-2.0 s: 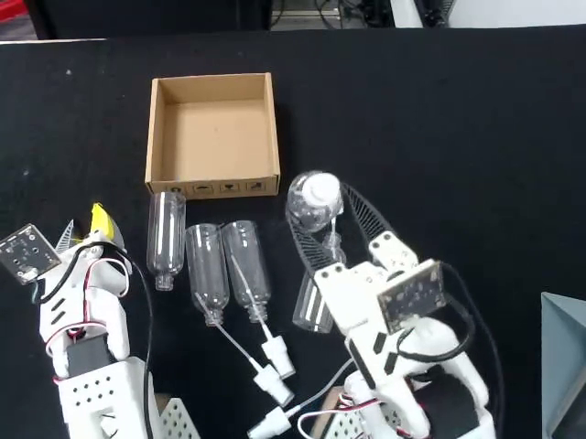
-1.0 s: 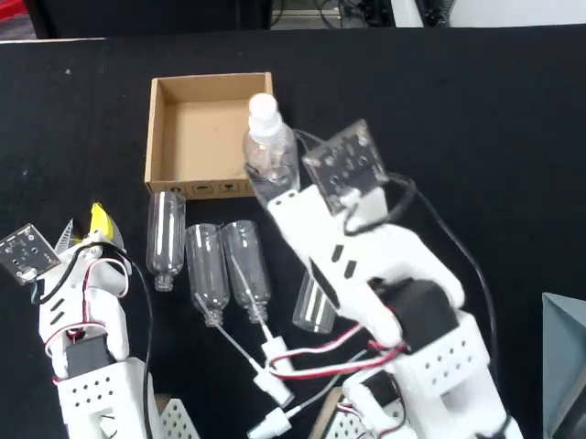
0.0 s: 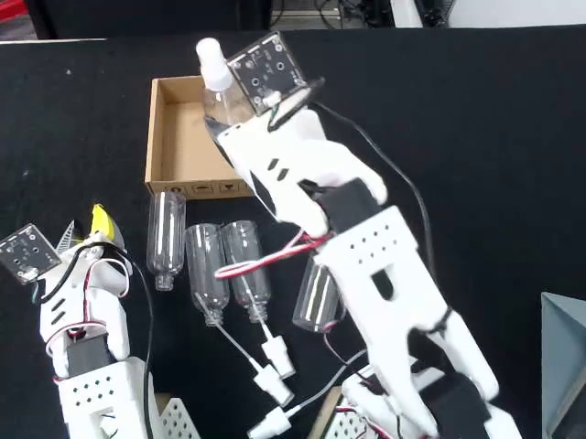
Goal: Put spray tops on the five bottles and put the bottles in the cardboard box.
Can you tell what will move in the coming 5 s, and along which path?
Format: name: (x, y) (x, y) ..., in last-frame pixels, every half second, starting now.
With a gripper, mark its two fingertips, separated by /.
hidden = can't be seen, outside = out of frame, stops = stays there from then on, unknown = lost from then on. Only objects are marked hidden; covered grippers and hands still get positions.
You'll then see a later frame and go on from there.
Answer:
clear bottle with white spray top: (225, 99) (212, 90) (201, 86) (192, 78) (184, 79) (177, 81) (173, 84) (177, 85) stops
right gripper: (204, 118)/(247, 93) (193, 107)/(233, 84) (184, 101)/(222, 80) (174, 92)/(211, 75) (168, 92)/(203, 76) (162, 95)/(196, 79) (158, 100)/(192, 82) (159, 101)/(198, 82) (161, 104)/(202, 85) (164, 107)/(206, 88) (168, 112)/(211, 93)

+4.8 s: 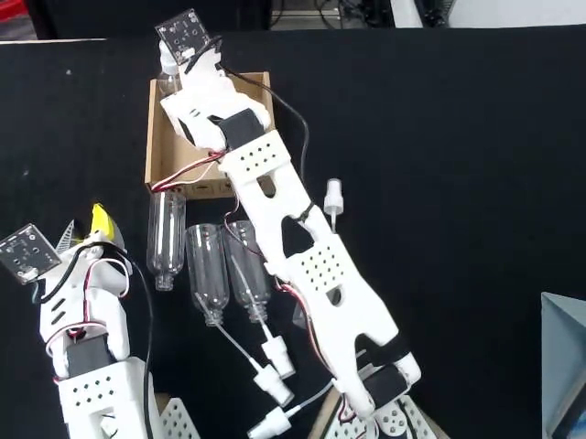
right gripper: (165, 109)/(208, 90) (173, 118)/(216, 98) (181, 127)/(224, 106) (187, 122)/(231, 102) (198, 128)/(242, 108) (234, 149)/(279, 131) (277, 177)/(323, 163) (289, 216)/(337, 204) (301, 254)/(351, 245) (299, 273)/(349, 267) (304, 282)/(345, 281)

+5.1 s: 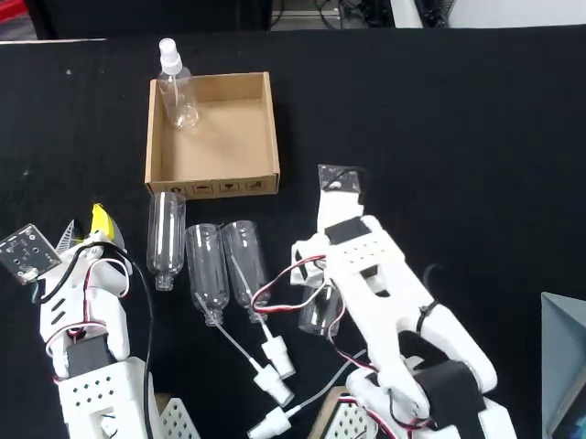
clear plastic bottle: (324, 286) (320, 273) (331, 271) (319, 259) (307, 248) (301, 237) (304, 226) (307, 215) (323, 193) (340, 172) (351, 169)
white spray top with tube: hidden (322, 222) hidden hidden hidden (296, 223) stops
left gripper: (73, 219)/(96, 204) (73, 219)/(96, 204) (73, 219)/(96, 204) (73, 219)/(96, 204) (73, 219)/(96, 204) (73, 219)/(96, 204) (73, 219)/(96, 204) (72, 219)/(95, 204) (88, 235)/(111, 221) (103, 251)/(126, 238) (139, 255)/(164, 244)
right gripper: (305, 282)/(345, 281) (300, 269)/(342, 265) (308, 262)/(349, 251) (294, 253)/(335, 237) (280, 245)/(321, 222) (273, 237)/(314, 210) (276, 229)/(320, 200) (279, 222)/(325, 190) (297, 197)/(343, 175) (314, 172)/(362, 159) (325, 165)/(375, 157)

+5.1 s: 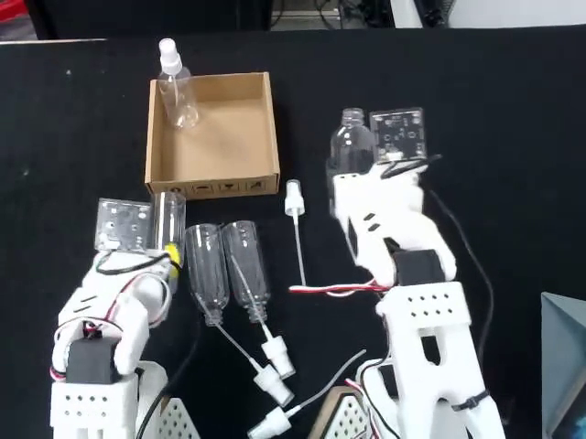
clear plastic bottle: (353, 168) (375, 161) (401, 154) (408, 153) (434, 151) (442, 152) (438, 154) (435, 158) (433, 161) stops
clear plastic bottle: (166, 240) (166, 240) (166, 240) (166, 240) (166, 240) (166, 240) (166, 240) (166, 240) (166, 240) (165, 240) (153, 240)
clear plastic bottle: (208, 273) (208, 273) (208, 273) (208, 273) (208, 273) (208, 273) (208, 273) (210, 271) (214, 268) (209, 270) (191, 269)
white spray top with tube: (266, 329) (266, 329) (266, 329) (266, 329) (266, 329) (266, 329) (266, 329) (272, 326) (281, 320) (285, 318) (285, 318)
left gripper: (146, 256)/(171, 245) (187, 273)/(211, 274) (229, 311)/(239, 335) (243, 326)/(252, 355) (247, 344)/(250, 377) (252, 354)/(251, 390) (259, 356)/(255, 391) (265, 356)/(259, 389) (270, 358)/(264, 389) (264, 359)/(259, 381) (242, 349)/(240, 367)
right gripper: (327, 164)/(377, 156) (351, 153)/(400, 154) (378, 144)/(426, 151) (385, 143)/(433, 151) (412, 141)/(458, 153) (421, 141)/(465, 155) (418, 146)/(460, 158) (415, 151)/(456, 162) (413, 155)/(454, 166) stops

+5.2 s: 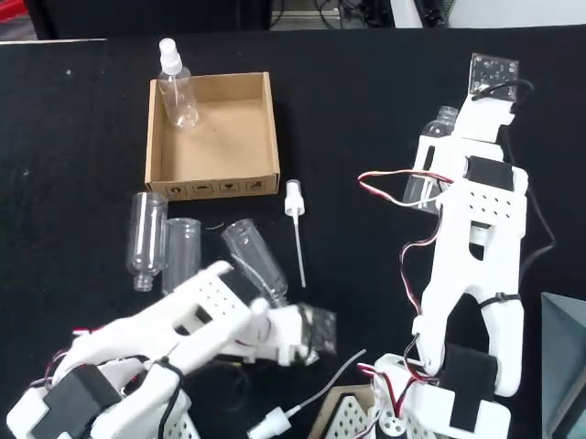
clear plastic bottle: (146, 240) (98, 242) (25, 254) (63, 249) (53, 251) stops
clear plastic bottle: (181, 267) (140, 263) (125, 266) stops
white spray top with tube: hidden hidden (207, 322) (208, 322) (208, 322) hidden hidden hidden hidden (267, 273) (254, 265)
left gripper: (231, 342)/(229, 360) (206, 324)/(214, 340) (210, 320)/(219, 348) (218, 308)/(228, 338) (226, 316)/(232, 350) (224, 329)/(229, 351) (238, 322)/(242, 339) (257, 312)/(260, 324) (273, 291)/(279, 300) (288, 263)/(299, 269) (282, 237)/(295, 240)

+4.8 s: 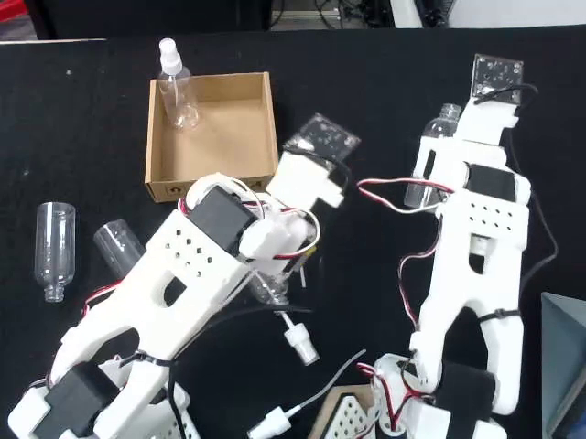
clear plastic bottle: (434, 159) (428, 161) (411, 158) (394, 157) (379, 157) (351, 162) (336, 162) (333, 166) (309, 175) (281, 187) (269, 203)
white spray top with tube: (262, 269) (241, 260) (241, 248) (239, 232) (219, 205) (190, 186) (170, 177) (158, 168) (146, 163) (137, 162) (124, 168)
left gripper: (291, 249)/(304, 253) (268, 219)/(283, 220) (253, 201)/(268, 200) (237, 182)/(252, 178) (211, 160)/(228, 154) (172, 145)/(189, 135) (141, 138)/(157, 127) (121, 132)/(136, 122) (104, 129)/(117, 120) (90, 132)/(102, 123) (71, 144)/(83, 134)
right gripper: (415, 153)/(455, 164) (409, 153)/(450, 164) (389, 149)/(434, 157) (370, 148)/(419, 153) (354, 149)/(405, 151) (324, 158)/(374, 152) (308, 160)/(360, 151) (305, 165)/(358, 155) (284, 179)/(332, 160) (257, 196)/(301, 166) (244, 214)/(287, 180)

